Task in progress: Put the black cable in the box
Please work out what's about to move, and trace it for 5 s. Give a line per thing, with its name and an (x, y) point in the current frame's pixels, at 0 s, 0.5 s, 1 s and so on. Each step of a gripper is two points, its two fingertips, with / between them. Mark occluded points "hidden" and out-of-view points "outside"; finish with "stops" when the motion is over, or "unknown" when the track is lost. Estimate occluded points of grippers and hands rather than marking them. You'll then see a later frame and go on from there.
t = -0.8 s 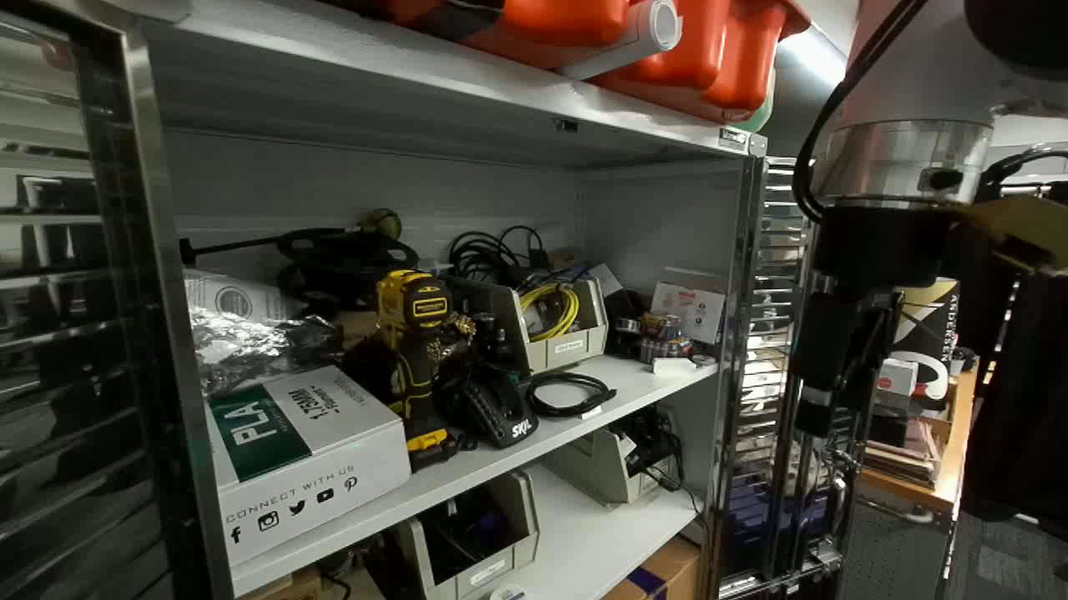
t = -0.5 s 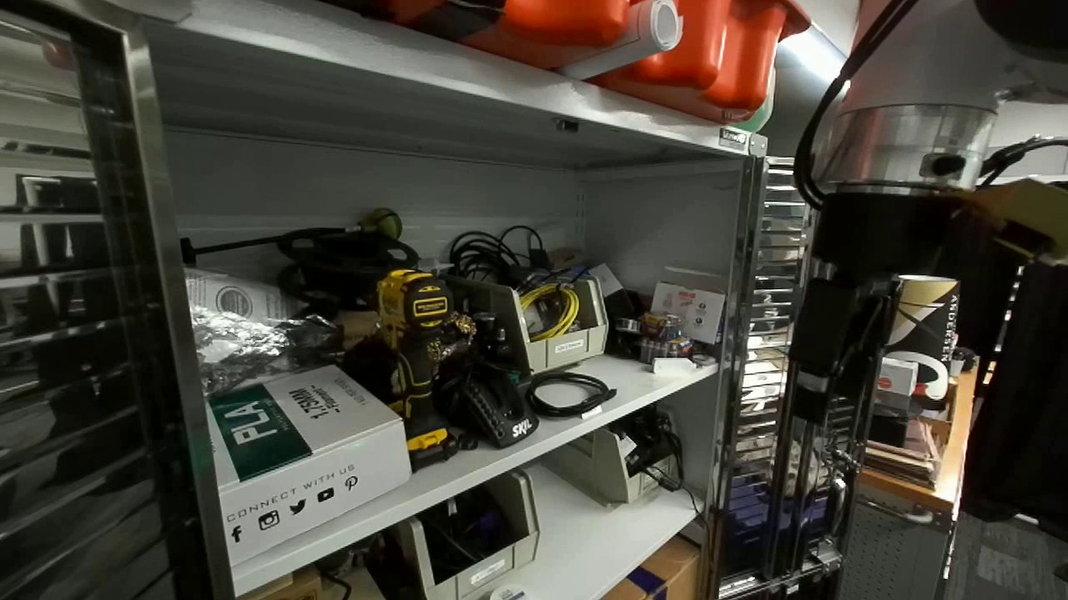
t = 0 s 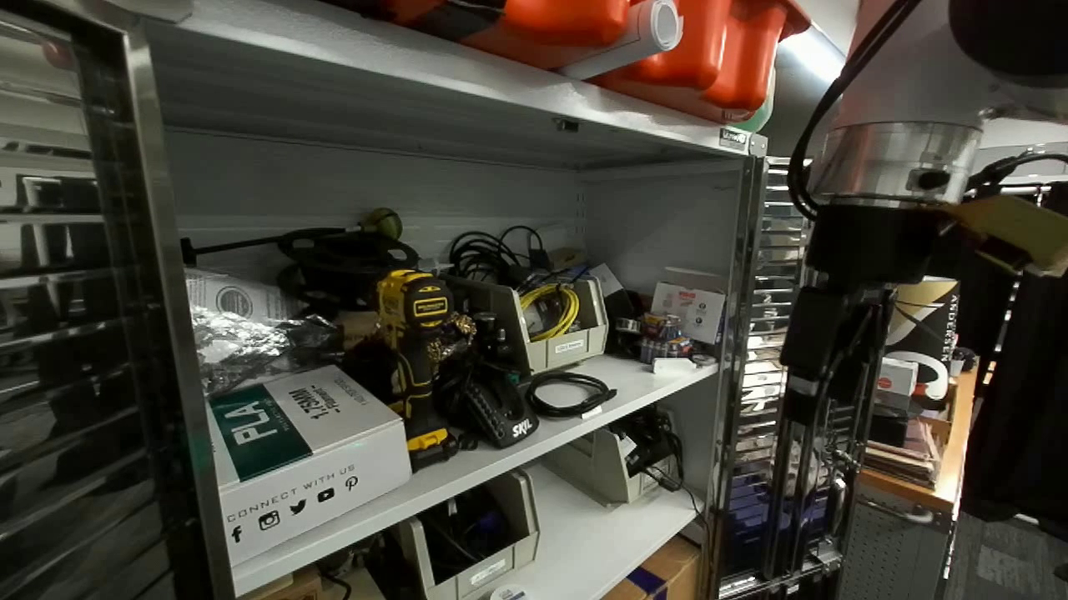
coiled black cable: (569, 393) (569, 393) (569, 393) (569, 393) (569, 394) (565, 395) (569, 397) (587, 398) (608, 351) (616, 294) (579, 284)
gripper: (837, 399)/(799, 420) (758, 400)/(710, 410) (683, 393)/(632, 394) (633, 385)/(583, 382) (612, 393)/(563, 391) (609, 394)/(581, 395) (608, 393)/(601, 394) (628, 395)/(621, 397) (656, 338)/(648, 339) (661, 285)/(654, 285) (621, 282)/(615, 282)

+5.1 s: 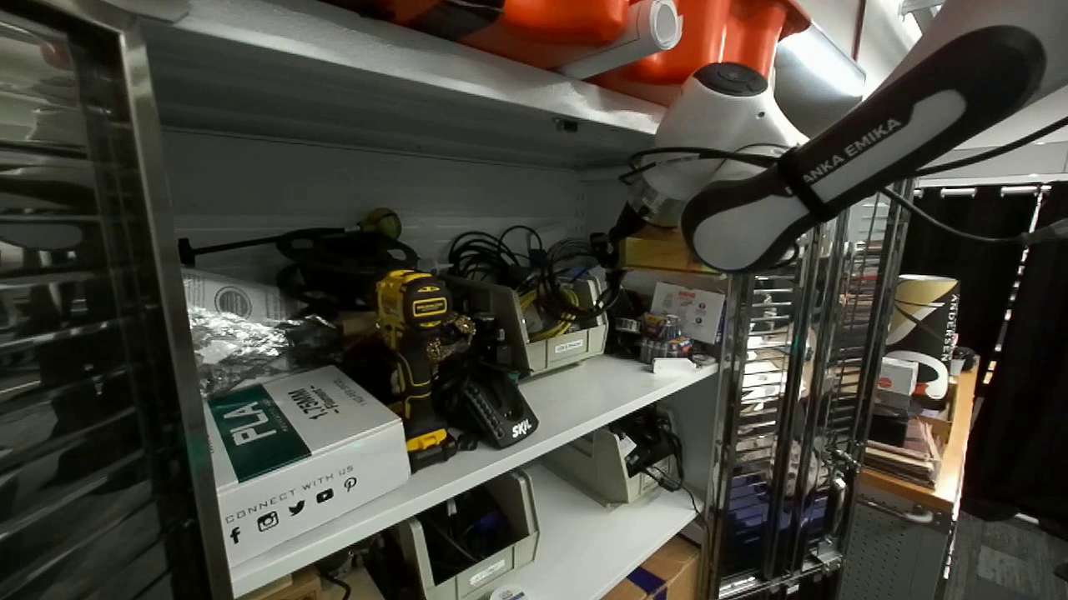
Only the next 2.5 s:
coiled black cable: (574, 283) (552, 277) (541, 281) (542, 288) stops
gripper: (616, 278)/(609, 278) (581, 267)/(574, 267) (575, 280)/(568, 280) (577, 276)/(544, 278) (596, 292)/(546, 294) (631, 390)/(571, 393)

